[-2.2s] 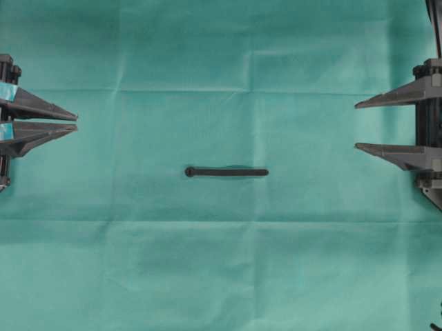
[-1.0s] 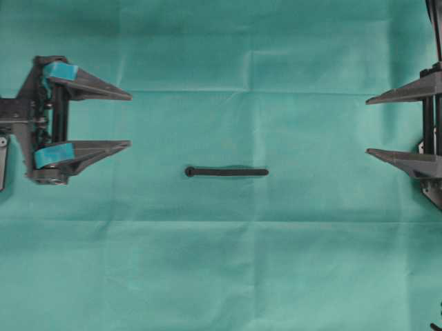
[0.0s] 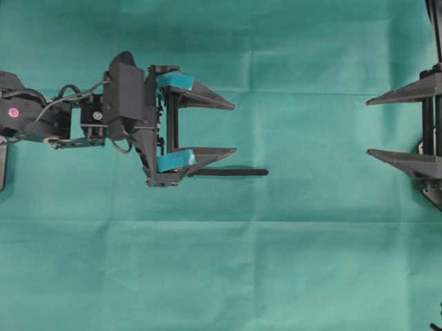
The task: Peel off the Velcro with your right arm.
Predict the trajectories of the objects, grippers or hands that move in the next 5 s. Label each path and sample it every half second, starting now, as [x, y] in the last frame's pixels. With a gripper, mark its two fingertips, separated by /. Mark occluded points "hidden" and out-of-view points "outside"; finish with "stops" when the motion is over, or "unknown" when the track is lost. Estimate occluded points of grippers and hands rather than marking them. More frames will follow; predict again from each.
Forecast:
black Velcro strap: [227, 172] [227, 172] [227, 172] [227, 172] [227, 172] [226, 171] [222, 166] [217, 160] [210, 155] [200, 149] [196, 150]
robot's left gripper: [239, 103]/[241, 161] [236, 134]/[236, 185] [237, 152]/[237, 199] [240, 162]/[240, 206] [241, 160]/[241, 202] [236, 179]/[236, 184] [236, 174]/[236, 179] [226, 169]/[226, 174] [211, 158]/[212, 163] [202, 151]/[203, 155] [200, 151]/[200, 155]
robot's right gripper: [377, 156]/[373, 103] [378, 157]/[374, 104] [378, 158]/[374, 105] [379, 159]/[375, 106] [379, 159]/[375, 107] [378, 159]/[375, 107] [379, 162]/[376, 109] [375, 169]/[372, 112] [344, 172]/[343, 116] [311, 173]/[309, 123] [292, 163]/[288, 115]

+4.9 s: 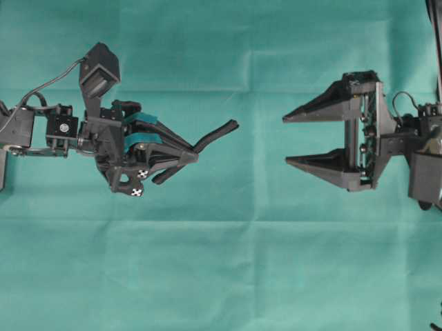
robot's right gripper: [293, 163]/[290, 116] [278, 165]/[273, 118] [261, 163]/[256, 116] [249, 165]/[243, 120] [246, 158]/[242, 129] [243, 154]/[240, 134] [241, 154]/[239, 133] [237, 152]/[234, 133] [234, 142]/[234, 142] [233, 145]/[233, 145] [224, 157]/[224, 157]

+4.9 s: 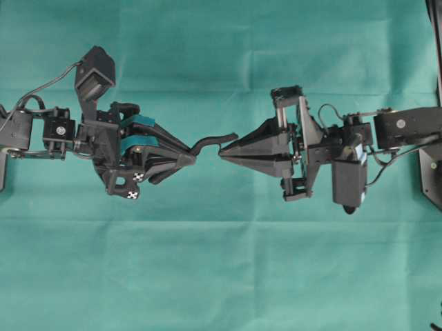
black Velcro strap: [195, 152] [195, 152] [195, 154] [195, 158] [194, 161] [194, 165] [191, 178] [181, 233] [204, 260] [207, 228] [202, 177]
robot's left gripper: [197, 153]/[198, 156] [197, 152]/[198, 156] [197, 152]/[198, 156] [197, 153]/[198, 156] [197, 153]/[197, 157] [196, 154]/[197, 158] [196, 155]/[197, 159] [198, 151]/[198, 151] [198, 152]/[198, 152] [196, 154]/[196, 154] [194, 165]/[194, 165]
robot's right gripper: [227, 155]/[227, 155] [212, 163]/[212, 163] [205, 176]/[205, 176] [205, 188]/[205, 188] [201, 196]/[201, 196] [204, 203]/[204, 203] [207, 211]/[207, 211] [221, 243]/[221, 243] [223, 240]/[223, 240] [228, 221]/[228, 221] [230, 161]/[230, 161]

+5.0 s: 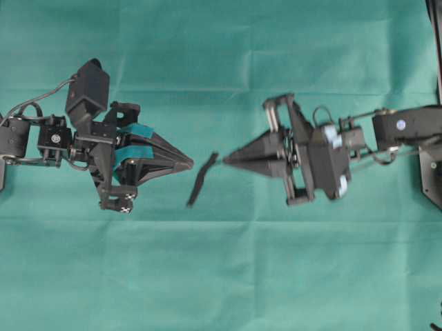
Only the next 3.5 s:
black Velcro strap: [202, 177] [200, 153] [212, 154] [239, 136] [244, 137] [233, 151] [227, 159] [227, 159]
robot's left gripper: [194, 165]/[194, 165] [192, 170]/[192, 170] [192, 170]/[192, 170] [192, 172]/[192, 172] [190, 175]/[190, 175] [189, 175]/[189, 175] [189, 175]/[189, 175] [189, 171]/[189, 178]
robot's right gripper: [230, 161]/[230, 161] [233, 139]/[233, 139] [245, 145]/[245, 145] [249, 156]/[247, 130] [252, 157]/[250, 130] [253, 157]/[250, 130] [252, 144]/[252, 117] [257, 143]/[257, 116]

